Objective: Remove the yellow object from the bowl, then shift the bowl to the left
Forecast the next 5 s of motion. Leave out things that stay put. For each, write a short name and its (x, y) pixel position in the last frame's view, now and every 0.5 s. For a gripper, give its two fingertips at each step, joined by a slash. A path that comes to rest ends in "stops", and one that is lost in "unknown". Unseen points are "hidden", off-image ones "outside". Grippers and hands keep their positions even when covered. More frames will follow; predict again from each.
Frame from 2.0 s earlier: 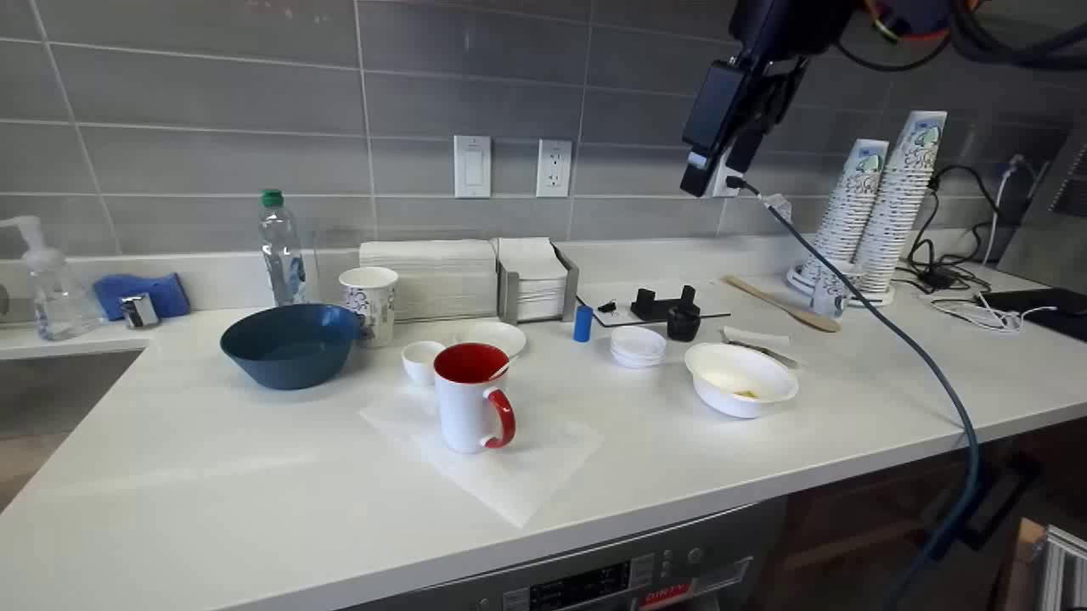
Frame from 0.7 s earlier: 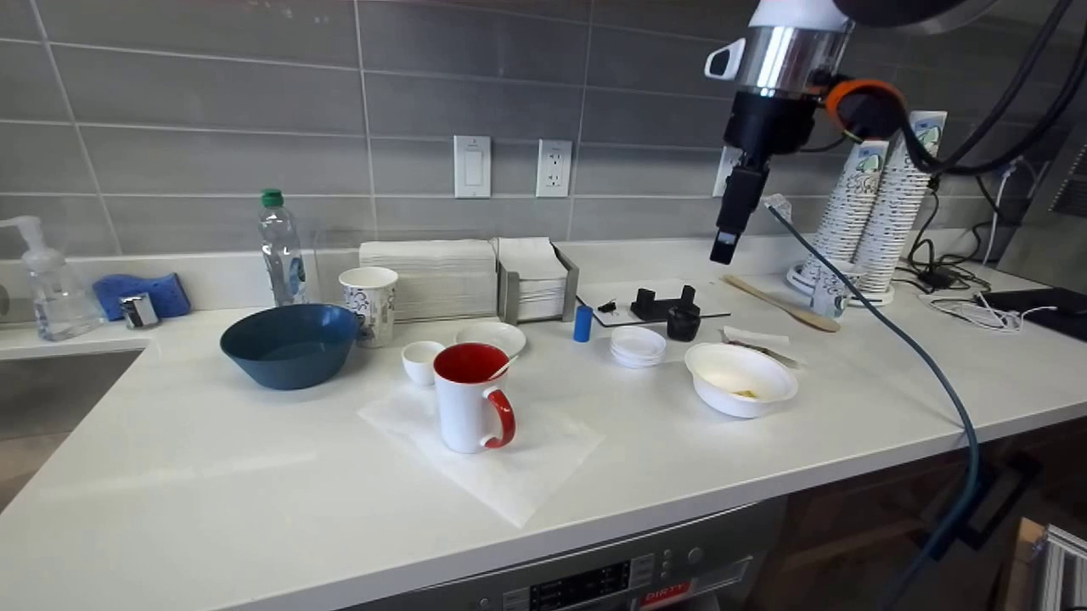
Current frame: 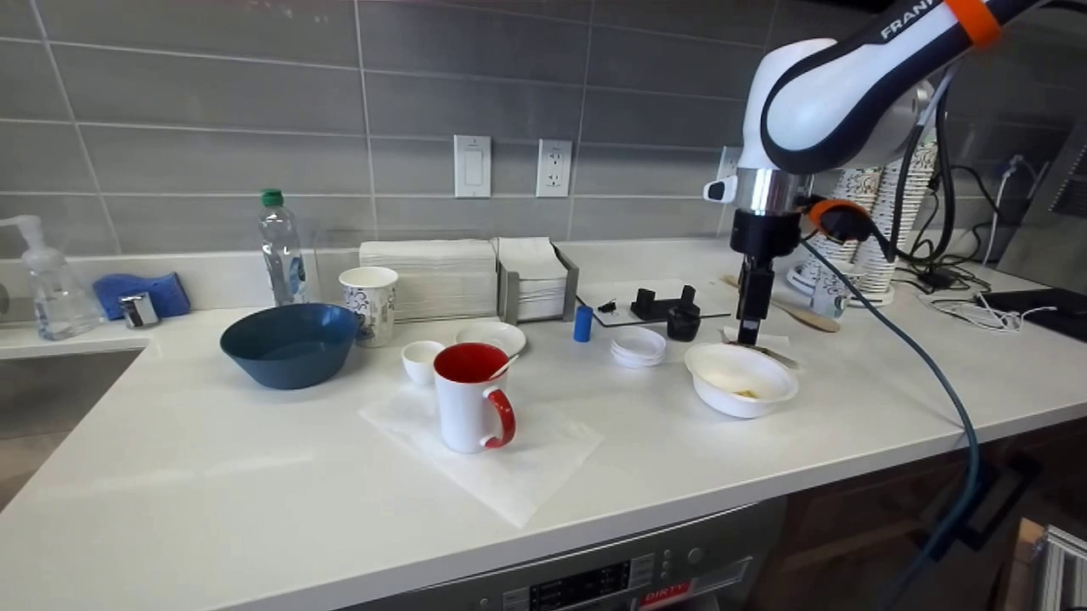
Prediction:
gripper: (745, 320)/(747, 343) (742, 327)/(745, 350) (744, 356)/(757, 379) (728, 371)/(736, 391) (708, 380)/(709, 391) (704, 388)/(705, 400) (708, 387)/(713, 401) (722, 395)/(722, 397) (727, 369)/(727, 370) (746, 359)/(746, 359) (747, 367)/(752, 379)

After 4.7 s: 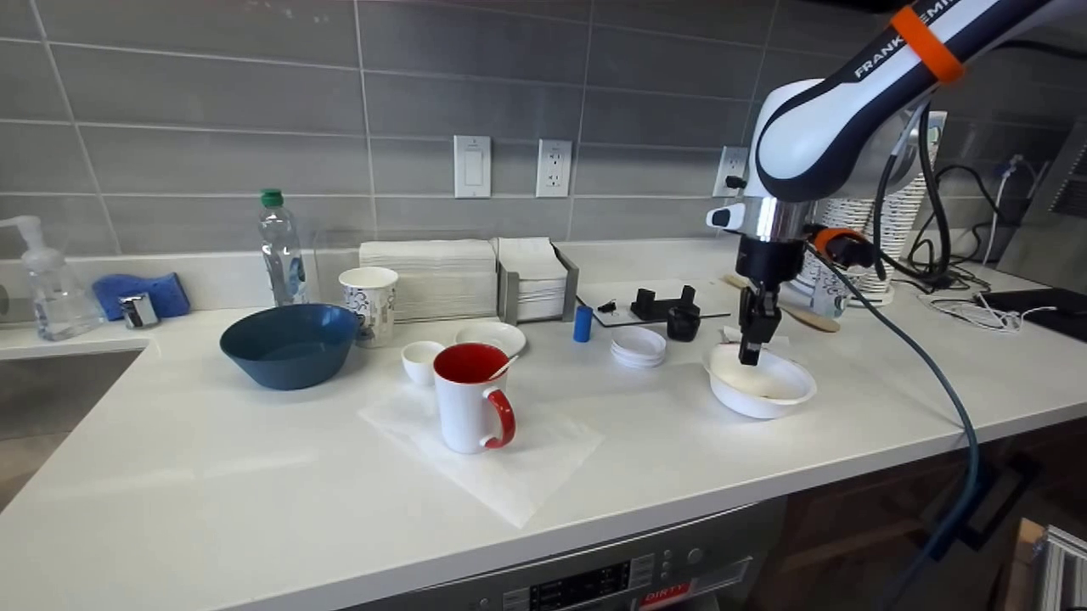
yellow packet: (764, 402) (763, 401) (761, 400) (759, 399) (754, 397) (744, 376) (746, 334) (734, 333) (709, 355) (700, 362) (700, 362)
gripper: (748, 360)/(749, 363) (746, 371)/(753, 388) (742, 390)/(749, 410) (739, 395)/(742, 407) (737, 396)/(737, 396) (734, 372)/(734, 372) (735, 328)/(735, 328) (726, 325)/(726, 325) (729, 336)/(725, 341) (734, 323)/(721, 336) (746, 336)/(743, 350)

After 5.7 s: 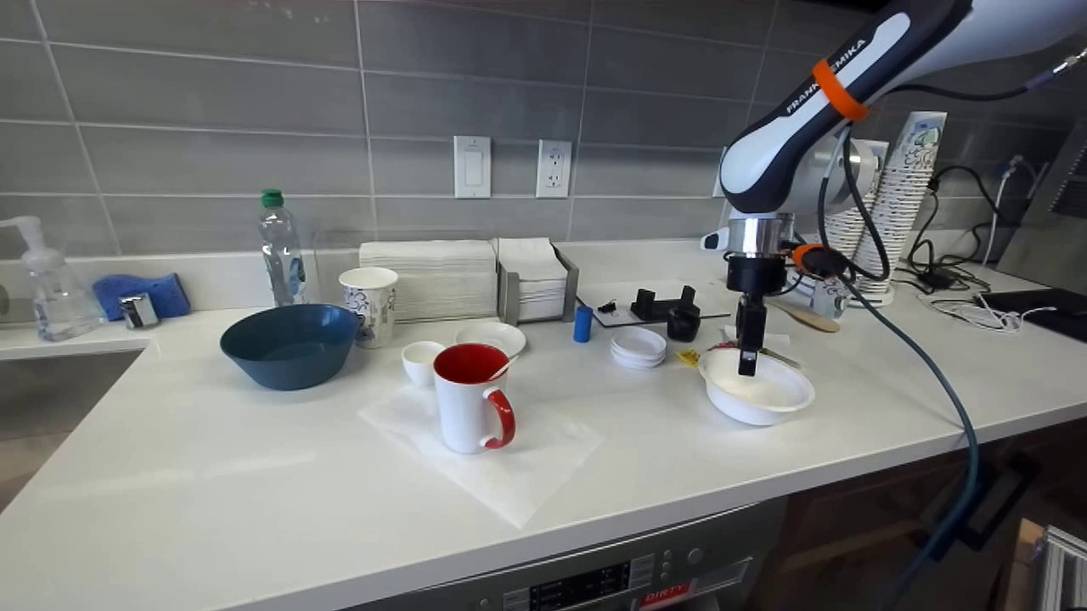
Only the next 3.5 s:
white bowl: (758, 385) (754, 390) (740, 391) (657, 372) (574, 353) (571, 361) (568, 368) (566, 375)
gripper: (745, 363)/(748, 375) (751, 378)/(752, 382) (751, 376)/(751, 377) (677, 358)/(676, 357) (612, 353)/(610, 353) (607, 369)/(599, 368) (627, 341)/(600, 333) (698, 276)/(686, 260)

